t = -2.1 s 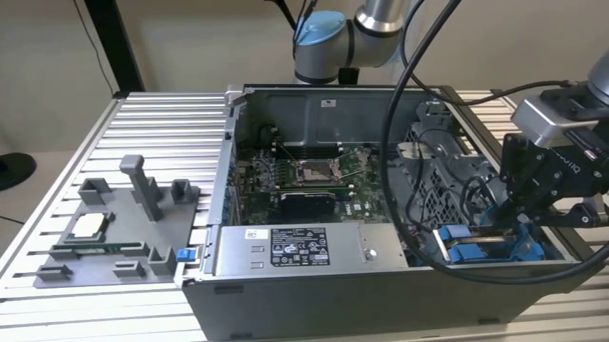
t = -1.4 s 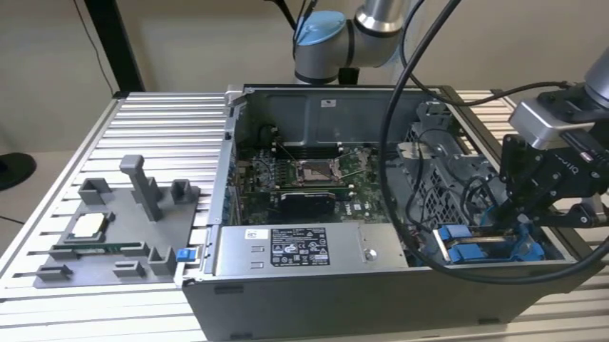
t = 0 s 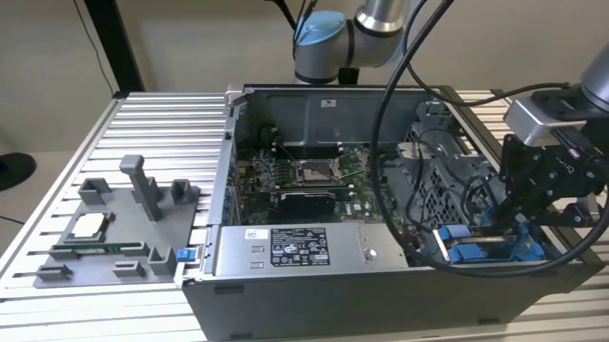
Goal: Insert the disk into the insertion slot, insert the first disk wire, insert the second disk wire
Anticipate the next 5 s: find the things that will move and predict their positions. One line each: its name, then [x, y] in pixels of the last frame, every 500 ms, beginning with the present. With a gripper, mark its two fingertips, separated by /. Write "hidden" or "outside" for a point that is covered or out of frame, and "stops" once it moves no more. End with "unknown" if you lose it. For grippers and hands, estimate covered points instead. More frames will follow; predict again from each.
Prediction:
gripper: [502, 220]/[502, 220] [502, 219]/[502, 219] [501, 221]/[501, 221] [500, 224]/[500, 224] [487, 193]/[525, 249] [490, 188]/[530, 244] [497, 179]/[538, 236] [502, 170]/[547, 227] [505, 167]/[550, 224] stops

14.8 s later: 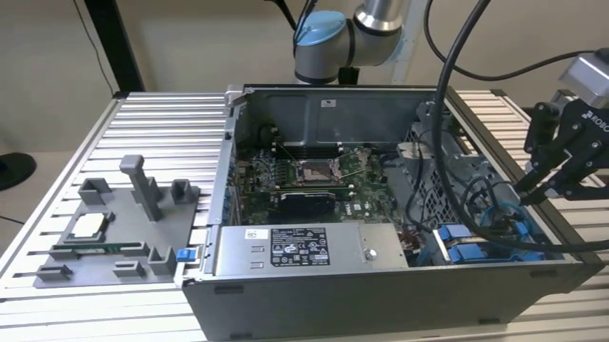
gripper: [511, 161]/[557, 219] [513, 161]/[558, 219] [514, 161]/[559, 219] [514, 162]/[559, 220] [513, 162]/[558, 220] [513, 164]/[558, 222] [518, 179]/[544, 212] [527, 198]/[527, 198] [528, 195]/[528, 195] stops

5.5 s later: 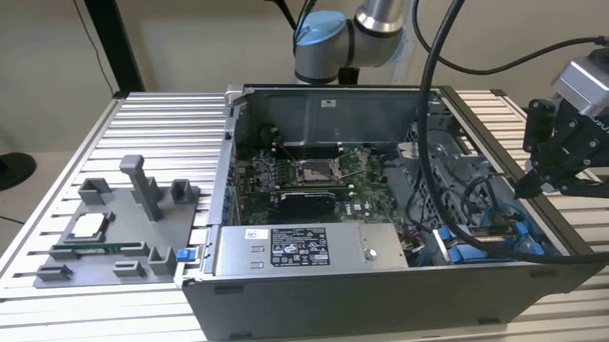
gripper: [524, 190]/[524, 190] [524, 187]/[524, 187] [524, 185]/[524, 185] [523, 184]/[523, 184] [520, 183]/[520, 183] [515, 183]/[515, 183] [510, 183]/[510, 183] [506, 183]/[506, 183] [501, 184]/[501, 184] stops

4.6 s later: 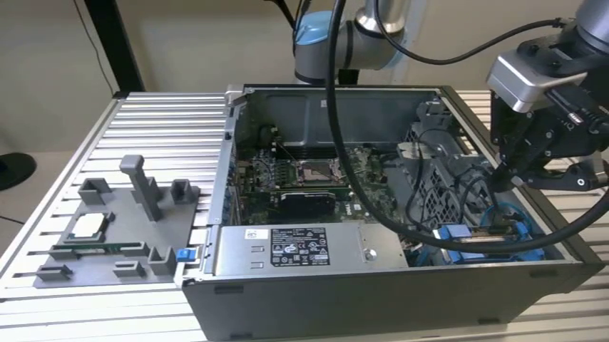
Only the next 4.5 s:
black disk wire: [472, 181] [471, 181] [470, 182] [468, 186] [467, 189] [467, 191] [467, 192] stops
gripper: [498, 184]/[498, 184] [496, 184]/[496, 184] [493, 187]/[493, 187] [490, 193]/[490, 193] [490, 196]/[490, 196] [490, 200]/[490, 200] [488, 202]/[488, 202] [488, 202]/[488, 202] [485, 205]/[485, 205] [483, 207]/[483, 207]

